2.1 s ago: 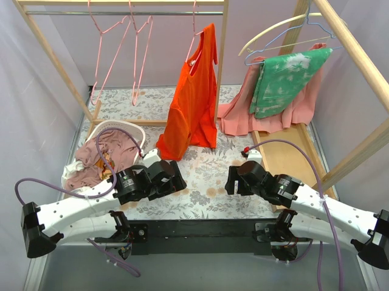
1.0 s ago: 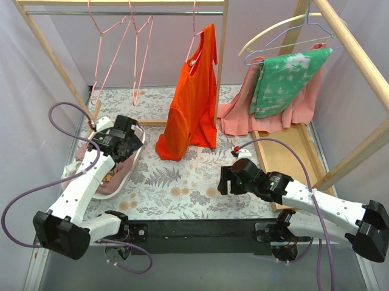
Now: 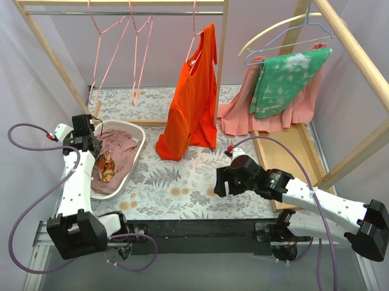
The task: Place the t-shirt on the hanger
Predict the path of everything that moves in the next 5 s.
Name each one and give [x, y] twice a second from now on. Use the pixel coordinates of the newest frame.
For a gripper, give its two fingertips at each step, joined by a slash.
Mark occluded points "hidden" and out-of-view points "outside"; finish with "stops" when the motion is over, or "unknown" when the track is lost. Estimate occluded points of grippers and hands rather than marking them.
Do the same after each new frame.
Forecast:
dusty pink t-shirt: [103, 161] [106, 159] [111, 140] [139, 137] [152, 172] [139, 174] [141, 177] [166, 184] [195, 182] [208, 190] [211, 188]
robot's left gripper: [93, 154]/[94, 152] [94, 150]/[95, 148] [93, 89]/[95, 88] [119, 94]/[120, 94] [126, 148]/[127, 146] [95, 135]/[96, 133] [106, 142]/[108, 140] [136, 156]/[139, 154] [177, 169]/[188, 166] [167, 168]/[178, 165] [213, 193]/[224, 193]
robot's right gripper: [215, 191]/[229, 186] [215, 194]/[230, 189] [210, 184]/[225, 179] [210, 165]/[225, 159] [205, 187]/[218, 180] [188, 197]/[199, 190] [180, 191]/[182, 190] [211, 183]/[211, 183] [224, 155]/[224, 155] [220, 181]/[220, 180] [234, 168]/[236, 168]

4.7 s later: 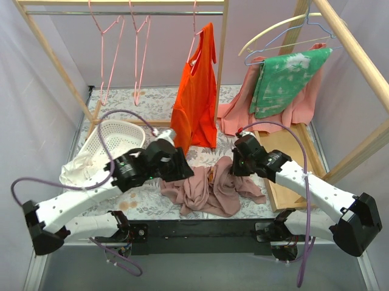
dusty pink t-shirt: [211, 188] [211, 188] [211, 189] [211, 189] [210, 177] [206, 158] [204, 159] [201, 182] stops
pink wire hanger: [140, 53] [140, 53] [140, 53] [140, 53] [140, 53] [140, 53] [140, 53] [140, 53] [140, 53] [134, 49] [132, 46]
pink wire hanger: [106, 52] [106, 52] [106, 52] [106, 52] [106, 52] [106, 52] [106, 52] [106, 52] [106, 52] [99, 50] [98, 48]
robot's left gripper: [185, 175]/[194, 174] [220, 193]/[232, 194] [209, 203]/[223, 203] [226, 206]/[231, 206] [209, 191]/[211, 191] [169, 119]/[170, 118] [161, 169]/[163, 169] [158, 186]/[172, 182] [153, 84]/[174, 77] [107, 60]/[125, 50] [118, 59]/[131, 55]
robot's right gripper: [231, 172]/[231, 172] [236, 166]/[237, 166] [236, 166]/[237, 166] [236, 165]/[236, 165] [236, 155]/[236, 155] [252, 102]/[252, 102] [238, 156]/[238, 156] [230, 176]/[238, 176] [228, 170]/[238, 170] stops

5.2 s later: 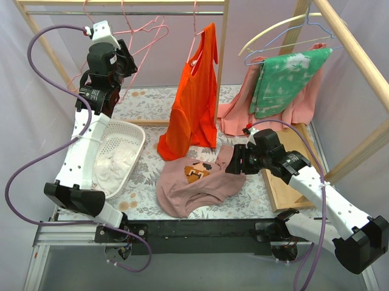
pink wire hanger: [135, 46] [130, 46] [140, 47] [152, 52] [146, 51] [138, 51] [122, 81] [151, 109] [200, 129] [181, 146] [171, 155]
pink wire hanger: [105, 47] [97, 49] [97, 47] [89, 50] [94, 50] stops
robot's left gripper: [122, 60]/[132, 58] [131, 62]/[133, 61] [142, 57]/[144, 57] [152, 63]/[154, 63] [144, 54]/[146, 55] [135, 58]/[137, 58] [126, 104]/[128, 104] [140, 115]/[142, 116] [186, 127]/[187, 128] [182, 152]/[184, 153] [165, 162]/[167, 162]
robot's right gripper: [226, 170]/[236, 170] [226, 170]/[236, 170] [226, 170]/[236, 169] [227, 169]/[236, 169] [226, 169]/[236, 169] [226, 169]/[236, 169] [226, 170]/[235, 170] [234, 164]/[244, 164] [239, 170]/[250, 171] [223, 204]/[233, 201] [221, 197]/[226, 195]

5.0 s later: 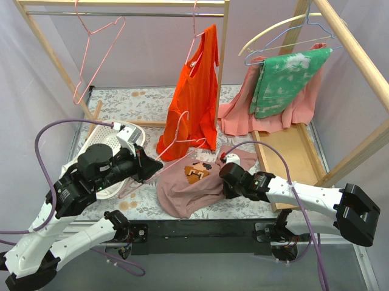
dusty pink t-shirt: [200, 183] [197, 181] [197, 181] [197, 181] [197, 181] [197, 181] [198, 181] [198, 181] [200, 178] [203, 175] [209, 163]
pink wire hanger: [171, 155] [177, 166] [177, 171] [180, 174] [183, 174] [185, 174] [186, 173] [187, 172] [191, 169] [196, 163] [199, 155]
robot's left gripper: [162, 164]/[164, 165] [166, 173]/[168, 174] [167, 179]/[169, 181] [170, 182]/[171, 183] [172, 181]/[173, 183] [175, 182]/[176, 184] [177, 180]/[178, 182] [177, 179]/[178, 180] [183, 174]/[184, 176] [190, 168]/[191, 169] [200, 167]/[201, 168]
robot's right gripper: [224, 191]/[224, 191] [222, 176]/[226, 175] [225, 175]/[226, 175] [224, 173]/[226, 173] [222, 171]/[224, 171] [221, 173]/[228, 172] [227, 188]/[233, 187] [224, 181]/[224, 181] [231, 173]/[231, 173] [217, 158]/[217, 158] [219, 162]/[219, 162]

